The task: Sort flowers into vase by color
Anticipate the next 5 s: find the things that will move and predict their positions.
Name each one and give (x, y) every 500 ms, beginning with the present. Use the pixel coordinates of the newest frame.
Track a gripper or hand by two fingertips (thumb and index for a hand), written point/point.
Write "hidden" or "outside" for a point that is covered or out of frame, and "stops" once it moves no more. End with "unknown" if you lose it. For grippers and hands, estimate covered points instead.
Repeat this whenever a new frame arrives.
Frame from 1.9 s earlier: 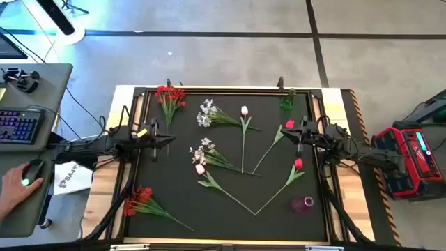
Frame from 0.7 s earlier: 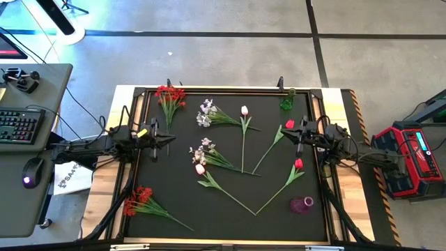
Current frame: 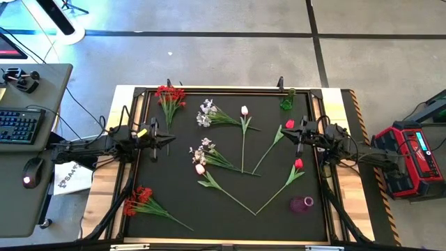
red tulip: (277, 139) (277, 139) (277, 139) (277, 139) (277, 139) (277, 139) (277, 139) (277, 139) (277, 140) (278, 135) (278, 105)
left gripper: (176, 137)/(176, 138) (175, 132)/(175, 134) (165, 112)/(167, 114) (156, 107)/(158, 109) (170, 109)/(173, 111) (184, 115)/(185, 117) (192, 123)/(192, 125) (193, 124)/(193, 126) (194, 125)/(194, 127) stops
right gripper: (281, 131)/(281, 130) (282, 128)/(282, 125) (286, 119)/(287, 117) (284, 127)/(290, 119) (274, 119)/(280, 108) (270, 120)/(277, 110) (272, 131)/(284, 127) (272, 137)/(287, 136) (274, 137)/(284, 138) (276, 132)/(279, 132) (275, 109)/(278, 108)

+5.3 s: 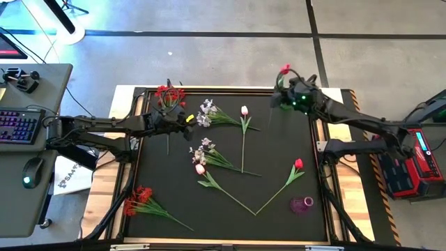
red tulip: (278, 87) (302, 66) (312, 61) (316, 62) (306, 69) (299, 80) (300, 88) stops
right gripper: (275, 95)/(277, 94) (295, 75)/(297, 74) (307, 68)/(309, 68) (310, 68)/(312, 67) (301, 76)/(303, 75) (294, 84)/(301, 80) (300, 64)/(311, 61) (268, 75)/(277, 68) (245, 99)/(253, 91) (227, 125)/(235, 116) (230, 126)/(236, 118)

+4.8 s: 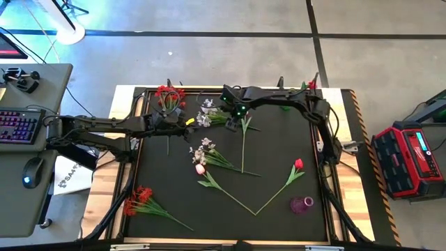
white flower bunch: (218, 116) (218, 116) (219, 115) (220, 115) (219, 115) (218, 115) (219, 96) (226, 107) (229, 118) (230, 115) (241, 94)
pale pink tulip: (245, 130) (246, 131) (247, 131) (247, 132) (246, 132) (246, 131) (244, 122) (251, 130) (255, 135) stops
right gripper: (229, 127)/(236, 117) (234, 126)/(238, 118) (235, 124)/(237, 121) (233, 124)/(236, 119) (231, 124)/(235, 118) (231, 124)/(233, 120) (233, 109)/(235, 106) (239, 119)/(241, 116) (239, 127)/(243, 121) (240, 124)/(242, 120) (248, 106)/(250, 104)

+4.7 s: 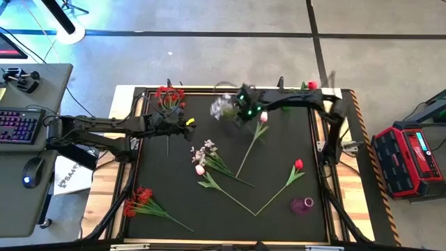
white flower bunch: (231, 114) (246, 84) (261, 55) (281, 34) (292, 39) (293, 48) (292, 51) stops
right gripper: (240, 123)/(242, 120) (252, 98)/(254, 96) (264, 73)/(267, 71) (280, 54)/(282, 53) (289, 58)/(291, 58) (291, 66)/(294, 65) (293, 65)/(297, 64) (294, 63)/(300, 60) (296, 60)/(304, 56) (292, 49)/(301, 44) (292, 40)/(299, 36)

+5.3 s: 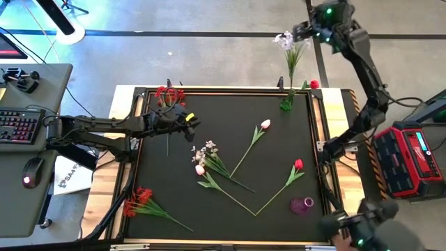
white flower bunch: (291, 54) (291, 54) (291, 54) (292, 53) (293, 52) (293, 52) (293, 53) (293, 54) (293, 54) (293, 62) (293, 73)
right gripper: (297, 33)/(302, 29) (309, 31)/(311, 29) (307, 36)/(309, 33) (307, 36)/(309, 34) (305, 48)/(307, 46) (297, 48)/(298, 46) (290, 40)/(291, 37) (293, 36)/(295, 34) (295, 38)/(297, 36) (297, 47)/(298, 45) (299, 58)/(300, 56)
hand on the right: (334, 236)/(350, 233) (337, 218)/(357, 217) (339, 220)/(358, 220) (348, 232)/(364, 232) outside outside (320, 231)/(337, 231) (323, 225)/(342, 223) (332, 223)/(350, 223) outside outside

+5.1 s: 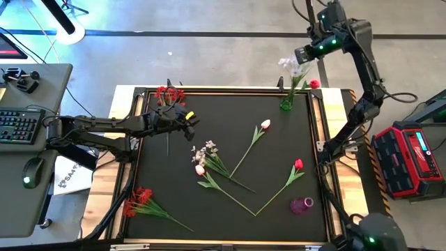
red tulip: (287, 181) (287, 181) (287, 181) (287, 181) (287, 181) (287, 181) (287, 181) (287, 182) (284, 180) (277, 168) (268, 154)
left gripper: (199, 120)/(199, 121) (200, 120)/(200, 121) (200, 119)/(200, 121) (201, 123)/(201, 125) (201, 126)/(201, 128) (200, 134)/(200, 135) (200, 147)/(199, 149) (198, 160)/(198, 162) (198, 161)/(197, 163) (201, 145)/(201, 147) (206, 125)/(206, 128)
right gripper: (299, 60)/(300, 58) (292, 56)/(293, 53) (280, 56)/(281, 54) (263, 77)/(263, 75) (251, 124)/(252, 121) (253, 158)/(254, 152) (268, 178)/(265, 170) (281, 188)/(276, 180) (282, 185)/(279, 182) (277, 178)/(275, 176) (272, 169)/(270, 168)

